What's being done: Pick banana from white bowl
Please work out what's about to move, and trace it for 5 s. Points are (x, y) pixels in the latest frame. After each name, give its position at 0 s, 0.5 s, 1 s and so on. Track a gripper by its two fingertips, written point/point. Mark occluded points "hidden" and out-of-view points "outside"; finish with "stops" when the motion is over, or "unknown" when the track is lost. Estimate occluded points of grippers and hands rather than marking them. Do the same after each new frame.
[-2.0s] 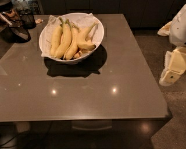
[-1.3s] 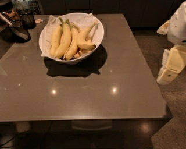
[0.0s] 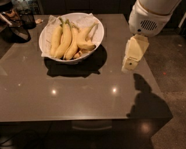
robot gripper: (126, 71)/(131, 26) (108, 62)/(121, 14) (92, 48)/(112, 6) (79, 36)/(104, 5) (72, 31)/(97, 8) (70, 33)/(93, 15) (71, 36)/(92, 20) (74, 39)/(91, 26) (74, 41)/(91, 29) (75, 44)/(91, 33) (75, 45)/(90, 36)

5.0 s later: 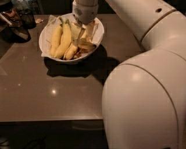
curved yellow banana: (85, 38) (85, 39) (86, 38) (87, 38) (88, 37) (85, 36) (82, 34) (78, 30) (74, 28) stops
robot gripper: (75, 45)/(90, 36) (76, 47)/(89, 38) (77, 47)/(89, 39) (79, 46)/(89, 39) (81, 46)/(88, 39) (78, 45)/(86, 38) (75, 45)/(82, 37) (73, 41)/(80, 32) (70, 39)/(77, 30) (69, 40)/(75, 30) (69, 42)/(76, 31)

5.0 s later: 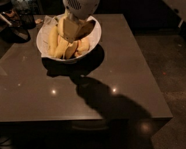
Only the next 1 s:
curved yellow banana: (74, 29) (72, 28) (69, 28)
robot gripper: (69, 42)/(76, 31) (67, 42)/(73, 31) (62, 42)/(70, 31)

